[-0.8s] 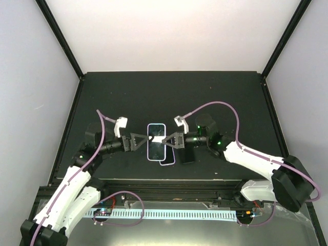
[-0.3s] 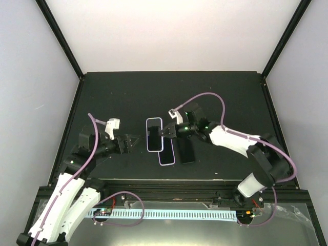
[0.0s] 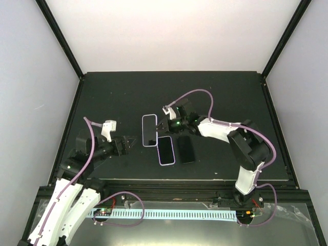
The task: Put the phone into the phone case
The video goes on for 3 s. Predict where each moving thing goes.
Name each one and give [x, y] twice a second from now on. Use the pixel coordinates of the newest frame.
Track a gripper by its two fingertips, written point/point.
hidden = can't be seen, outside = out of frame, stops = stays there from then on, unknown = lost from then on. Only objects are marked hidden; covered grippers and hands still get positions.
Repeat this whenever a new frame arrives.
phone in lavender case: [150, 131] [145, 149] [147, 151] stops
robot's left gripper: [124, 138]/[137, 138] [122, 138]/[136, 137] [121, 139]/[135, 138] [121, 140]/[135, 138] [116, 132]/[130, 131] [116, 129]/[129, 130] [118, 130]/[131, 132]
robot's right gripper: [154, 129]/[155, 129] [149, 146]/[150, 146] [150, 149]/[153, 149] [148, 144]/[159, 145] [158, 128]/[173, 125] [186, 120]/[202, 116] [192, 125]/[208, 122]

